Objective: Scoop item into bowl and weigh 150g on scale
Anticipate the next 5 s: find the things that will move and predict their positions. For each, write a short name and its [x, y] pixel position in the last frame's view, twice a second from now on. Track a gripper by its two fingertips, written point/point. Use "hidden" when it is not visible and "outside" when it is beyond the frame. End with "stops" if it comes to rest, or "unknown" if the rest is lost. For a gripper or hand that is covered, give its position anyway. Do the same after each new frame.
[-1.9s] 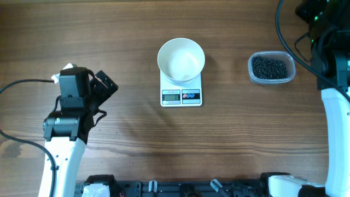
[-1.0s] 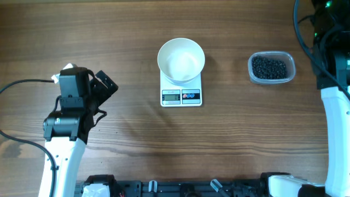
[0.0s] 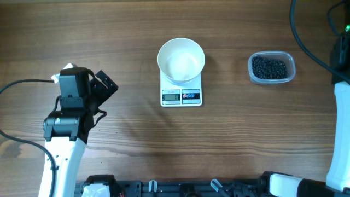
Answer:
pink scoop with blue handle: hidden hidden [269, 15] [263, 20] [259, 23] [259, 22] [260, 21] [260, 21] [261, 21] [267, 24] [288, 37]
robot's left gripper: [86, 97]/[108, 78] [86, 91]/[107, 72] [118, 76]/[144, 74] [152, 94]/[177, 107] [146, 95]/[173, 107] [139, 90]/[165, 102] [142, 84]/[168, 96] stops
robot's right gripper: outside outside [287, 14]/[289, 14] [275, 34]/[276, 34] [273, 36]/[275, 36] [273, 36]/[275, 36] [274, 35]/[275, 35] [274, 35]/[275, 35] [275, 34]/[276, 34] [278, 37]/[280, 38] [298, 51]/[300, 52]

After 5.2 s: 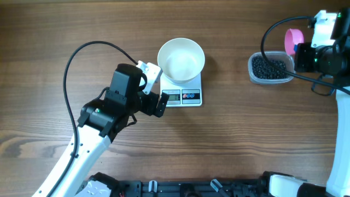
pink scoop with blue handle: [295, 43] [296, 44] [293, 21] [293, 17] [314, 7] [308, 20] [301, 34] [292, 43] [284, 53] [282, 57] [284, 59]
robot's right gripper: [302, 55]/[304, 55] [302, 55]/[304, 55] [300, 35]/[302, 35] [300, 31]/[302, 31] [316, 20]/[317, 21] [316, 19]/[317, 21] [306, 46]/[308, 46] [301, 50]/[303, 50] [288, 63]/[289, 63] [291, 61]/[293, 60] [296, 62]/[297, 62]

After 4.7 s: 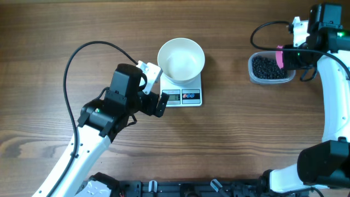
pink scoop with blue handle: [282, 57] [286, 60] [281, 66] [277, 66] [281, 65] [279, 66] [276, 68] [276, 70] [275, 69] stops
robot's right gripper: [291, 61]/[293, 61] [295, 62]/[297, 62] [289, 71]/[290, 71] [282, 69]/[283, 69] [292, 67]/[294, 67] [284, 73]/[285, 73] [281, 76]/[282, 76] [281, 78]/[282, 78] [279, 77]/[280, 77] [274, 78]/[275, 79] [276, 78]/[277, 78]

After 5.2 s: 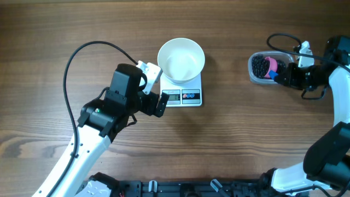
pink scoop with blue handle: [271, 69] [273, 68] [275, 66] [278, 63] [281, 61] [281, 52] [249, 44] [221, 43] [197, 44] [188, 37] [186, 38]
robot's right gripper: [277, 79]/[278, 79] [281, 78]/[282, 79] [285, 76]/[285, 76] [292, 74]/[292, 75] [294, 71]/[294, 72] [298, 67]/[297, 67] [268, 58]/[267, 59] [233, 53]/[233, 53] [213, 57]/[213, 57] [206, 49]/[207, 49] [204, 52]/[204, 51]

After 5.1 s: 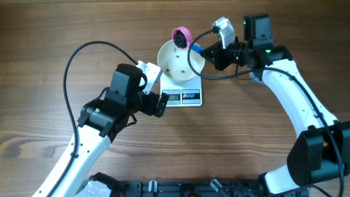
pink scoop with blue handle: [185, 39] [187, 43] [190, 43] [191, 43] [184, 40] [186, 40] [262, 22] [292, 40] [286, 60] [285, 62] [279, 64]
robot's right gripper: [203, 52]/[204, 52] [206, 55]/[207, 54] [209, 53]/[210, 52] [209, 57]/[210, 55] [201, 54]/[202, 53] [205, 55]/[205, 54] [257, 24]/[259, 23] [305, 68]/[307, 68] [288, 71]/[289, 71] [294, 72]/[296, 72] [279, 71]/[281, 71]

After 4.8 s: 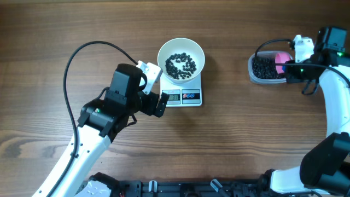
pink scoop with blue handle: [283, 63] [272, 65] [272, 65] [271, 66] [270, 67] [270, 66] [271, 66] [273, 65] [275, 63] [284, 59] [271, 40]
robot's right gripper: [288, 72]/[290, 72] [274, 73]/[275, 72] [273, 73]/[275, 73] [272, 73]/[274, 73] [276, 75]/[278, 75] [279, 76]/[281, 76] [280, 75]/[281, 75] [283, 75]/[284, 75] [287, 73]/[288, 73] [297, 70]/[298, 71] [296, 56]/[296, 56]

